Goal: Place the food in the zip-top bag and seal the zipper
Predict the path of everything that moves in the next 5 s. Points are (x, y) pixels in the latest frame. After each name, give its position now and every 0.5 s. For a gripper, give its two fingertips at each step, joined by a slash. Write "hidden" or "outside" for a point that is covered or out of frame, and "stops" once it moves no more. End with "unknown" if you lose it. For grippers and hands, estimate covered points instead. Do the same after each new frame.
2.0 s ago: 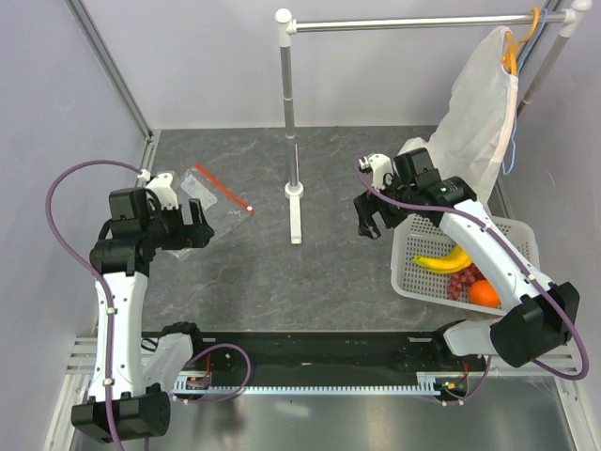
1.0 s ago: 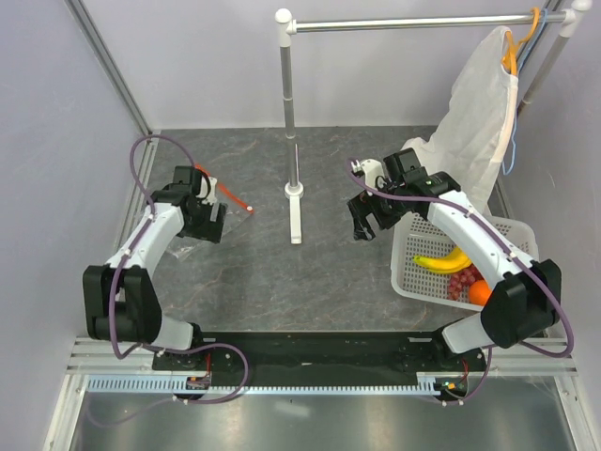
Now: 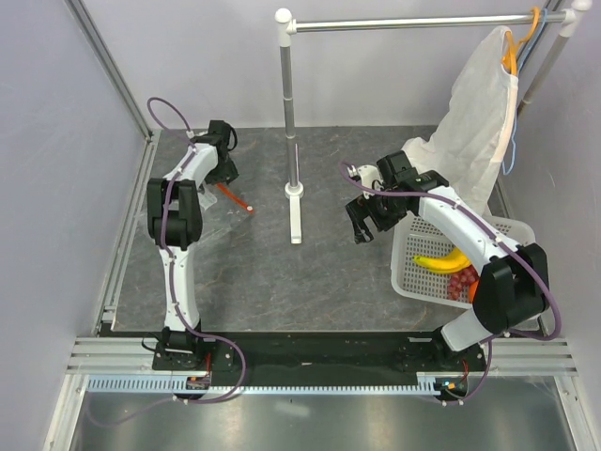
clear zip-top bag with orange zipper: (200, 212) (193, 221) (196, 231) (223, 238) (242, 237) (249, 237) (271, 230) (282, 231) (278, 231) (277, 231) (281, 236)
robot's left gripper: (202, 192)/(225, 183) (209, 194)/(215, 191) (214, 206)/(214, 206) (252, 216)/(252, 216) (266, 212)/(266, 212) (269, 212)/(269, 212) (259, 218)/(260, 217) (258, 226)/(270, 226) (270, 234)/(280, 233) (264, 233)/(264, 233) (250, 241)/(250, 241)
robot's right gripper: (357, 240)/(379, 225) (356, 242)/(378, 228) (352, 239)/(373, 224) (320, 221)/(337, 210) (276, 225)/(290, 223) (269, 222)/(276, 222) (286, 223)/(286, 223) (288, 226)/(288, 226) (280, 227)/(280, 227) (298, 223)/(298, 223) (321, 235)/(321, 235)

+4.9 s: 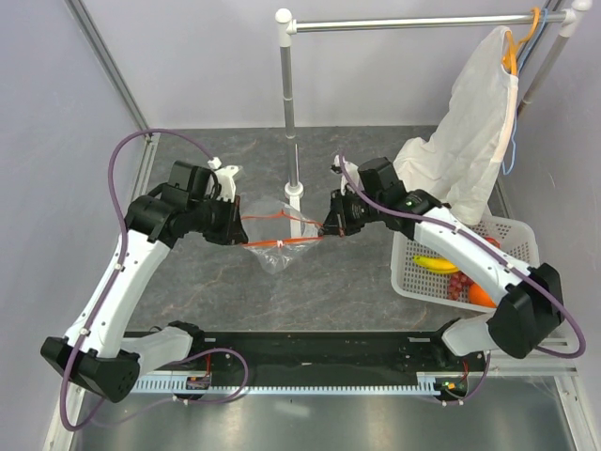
clear zip-top bag with orange zipper: (279, 235) (290, 240) (283, 238) (283, 239) (283, 240) (283, 240) (283, 240) (283, 241) (283, 244) (283, 249) (284, 251)
yellow banana bunch: (448, 256) (448, 256) (448, 256) (448, 256) (448, 256) (448, 256) (438, 236) (385, 237) (330, 236) (294, 236) (288, 242)
robot's left gripper: (246, 239)/(246, 239) (269, 249)/(269, 249) (276, 242)/(276, 242) (280, 244)/(280, 244) (280, 243)/(280, 243) (280, 243)/(280, 243) (280, 244)/(280, 244) (282, 246)/(282, 246) (284, 250)/(284, 250) (288, 254)/(288, 254) (288, 257)/(288, 257)
robot's right gripper: (322, 232)/(322, 232) (330, 242)/(342, 234) (356, 232)/(376, 205) (416, 279)/(429, 248) (423, 275)/(433, 249) (424, 262)/(427, 254) (420, 230)/(420, 229) (372, 214)/(373, 213) (334, 202)/(334, 201) (297, 216)/(296, 214) (293, 225)/(292, 223)

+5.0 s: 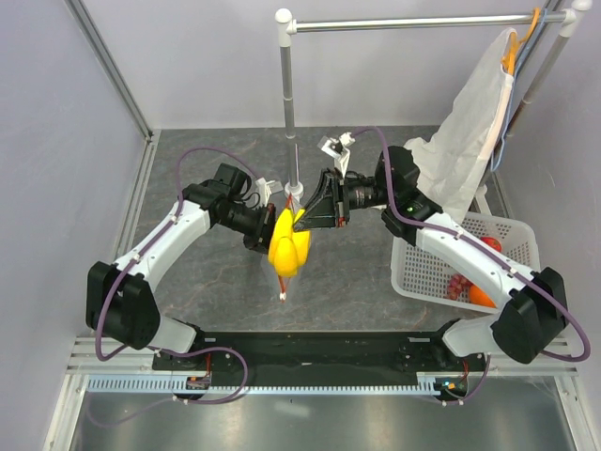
clear zip-top bag with orange zipper: (284, 251) (285, 258) (290, 258) (296, 266) (294, 269) (288, 265) (285, 255) (288, 236) (300, 244) (304, 247) (300, 249)
yellow banana bunch: (288, 242) (294, 240) (298, 238) (298, 258) (294, 266) (287, 263) (286, 259) (293, 251) (298, 266) stops
robot's left gripper: (288, 257)/(288, 257) (286, 263)/(286, 263) (287, 267)/(287, 267) (289, 268)/(289, 268) (289, 265)/(289, 265) (288, 262)/(288, 262) (280, 257)/(280, 257) (264, 230)/(264, 230) (271, 233)/(281, 235) (276, 229)/(279, 229) (278, 235)/(278, 235)
robot's right gripper: (293, 225)/(293, 224) (297, 225)/(297, 223) (295, 239)/(295, 235) (295, 279)/(292, 245) (310, 247)/(325, 230) (317, 254)/(332, 252) (316, 255)/(316, 255) (317, 236)/(317, 236) (338, 237)/(338, 237) (337, 238)/(337, 238) (361, 244)/(378, 220)

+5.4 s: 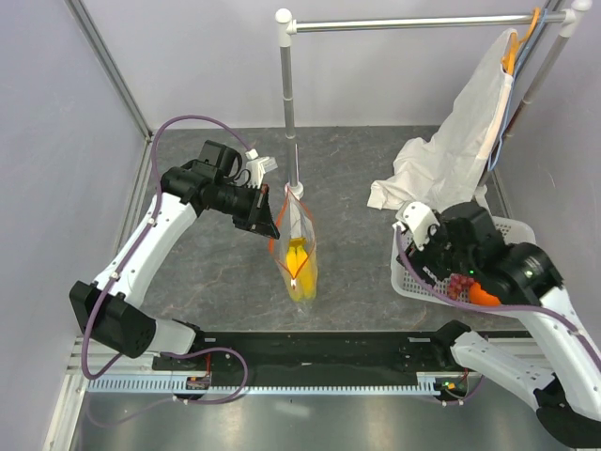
red grape bunch: (465, 279) hidden (465, 279) (465, 279) hidden hidden (441, 270) (407, 251) (362, 217) (323, 213) (295, 226)
red apple: hidden (486, 249) hidden hidden hidden hidden hidden (474, 253) (474, 253) hidden hidden
robot's right gripper: (410, 269)/(428, 243) (444, 302)/(461, 278) (473, 287)/(491, 267) (473, 297)/(485, 272) (472, 306)/(468, 277) (459, 287)/(455, 273) (441, 261)/(441, 261) (412, 247)/(412, 247) (365, 208)/(365, 208) (300, 210)/(300, 210) (301, 218)/(301, 216)

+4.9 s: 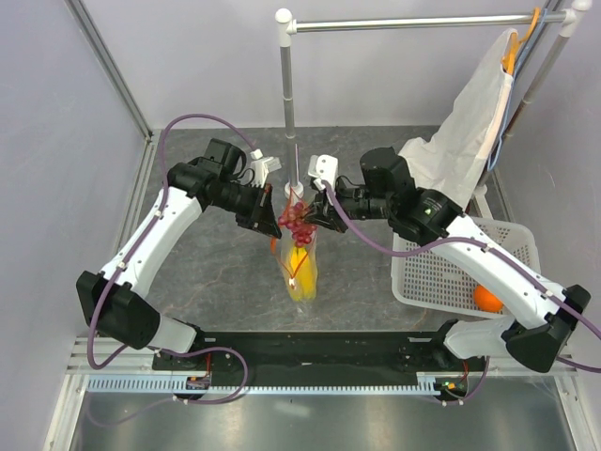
red grape bunch: (297, 223) (295, 242) (316, 269) stops
red apple: hidden hidden hidden (474, 253) (474, 253) (474, 252) (475, 253) (465, 259) (427, 255) (362, 233) (306, 234)
orange fruit: (489, 296) (489, 296) (489, 296) (489, 296) (489, 296) (490, 295) (485, 288) (471, 287) (468, 294) stops
robot's right gripper: (302, 217)/(302, 215) (292, 241)/(297, 212) (359, 257)/(368, 224) (442, 278)/(459, 256) (462, 271)/(481, 248) (464, 262)/(484, 238) (463, 262)/(479, 241) (461, 271)/(471, 255) (422, 263)/(429, 245) (361, 231)/(367, 208) (301, 242)/(303, 217)

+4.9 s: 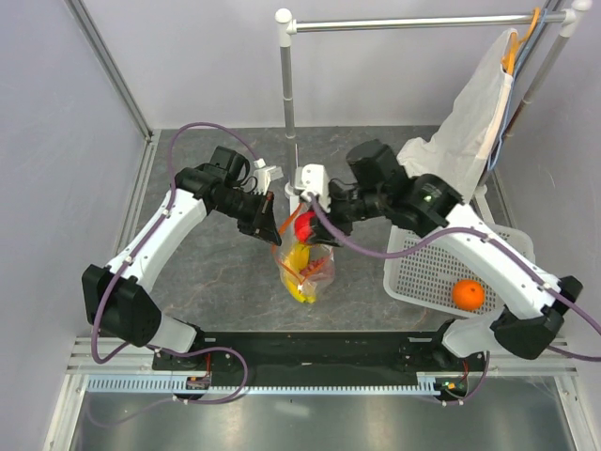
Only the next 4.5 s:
red apple: (307, 227) (301, 256) stops
orange fruit: (468, 294) (468, 294) (468, 294) (468, 294) (467, 295) (453, 282) (417, 254) (382, 255) (348, 256) (319, 257)
robot's right gripper: (307, 238)/(309, 212) (312, 248)/(317, 211) (422, 273)/(431, 245) (473, 298)/(479, 270) (470, 311)/(475, 283) (467, 294)/(471, 275) (408, 244)/(411, 221) (326, 236)/(327, 209) (300, 250)/(304, 216) (383, 271)/(386, 237)

